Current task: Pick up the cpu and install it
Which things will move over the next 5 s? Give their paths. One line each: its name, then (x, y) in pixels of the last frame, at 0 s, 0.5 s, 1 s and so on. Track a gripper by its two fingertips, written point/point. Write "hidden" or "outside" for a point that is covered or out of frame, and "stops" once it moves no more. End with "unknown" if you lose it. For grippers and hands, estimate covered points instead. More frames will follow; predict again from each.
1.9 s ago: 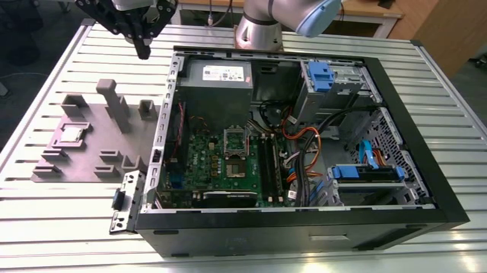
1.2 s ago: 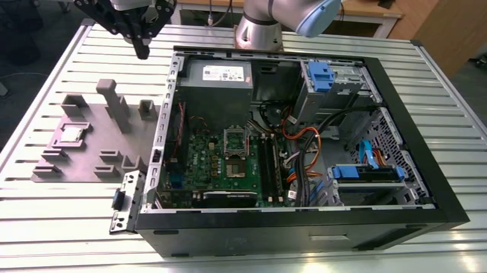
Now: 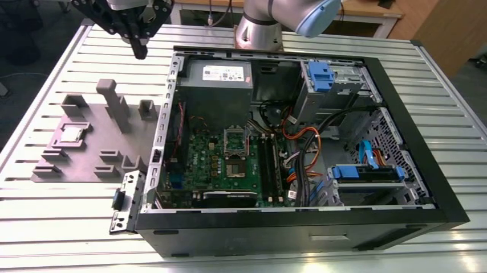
gripper: (144, 60)/(144, 60) (143, 60)/(143, 60) (141, 60)/(141, 60) (140, 60)/(140, 60) (140, 60)/(139, 59) (139, 59)/(138, 59) (137, 59)/(137, 59) (135, 59)/(135, 59) (134, 59)/(134, 59) stops

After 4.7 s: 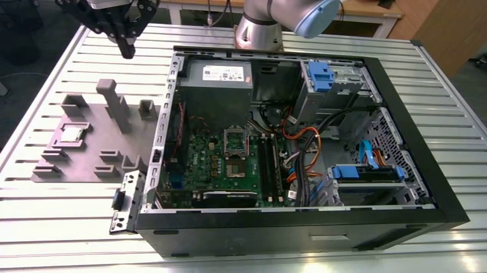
gripper: (132, 59)/(132, 59) (131, 59)/(130, 59) (129, 59)/(129, 59) (128, 59)/(127, 59) (126, 59)/(126, 59) (125, 59)/(125, 59) (124, 59)/(124, 59) (123, 59)/(123, 59) stops

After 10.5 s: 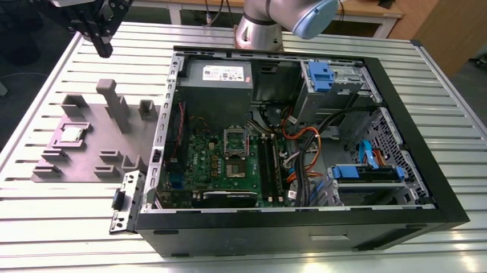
gripper: (109, 59)/(109, 59) (108, 59)/(108, 59) (108, 59)/(107, 59) (107, 59)/(107, 59) (107, 59)/(106, 59) (105, 59)/(105, 59) (104, 59)/(104, 59) (103, 59)/(103, 59) (103, 59)/(102, 59) (100, 59)/(100, 59) (97, 59)/(96, 59)

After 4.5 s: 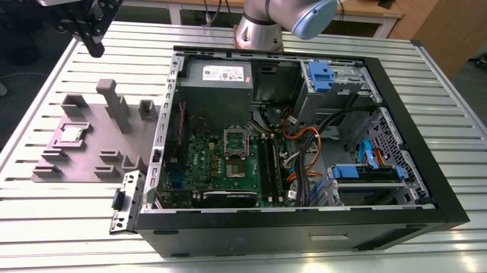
gripper: (100, 59)/(100, 59) (97, 59)/(96, 59) (95, 59)/(95, 59) (93, 59)/(93, 59) (92, 59)/(91, 59) (90, 59)/(90, 58) (88, 58)/(88, 58) (87, 58)/(86, 58) (85, 58)/(85, 58) stops

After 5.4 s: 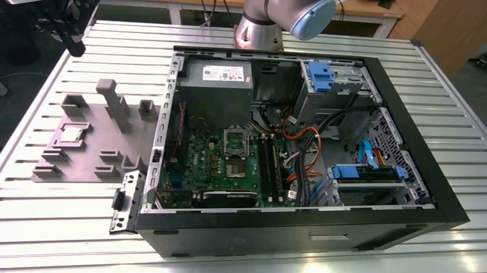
gripper: (82, 58)/(82, 58) (81, 58)/(81, 58) (81, 58)/(80, 58) (80, 58)/(79, 58) (78, 58)/(78, 58) (77, 58)/(76, 58) (71, 58)/(71, 58) (58, 59)/(58, 59) (48, 59)/(47, 59) (40, 59)/(39, 59) (29, 60)/(29, 60)

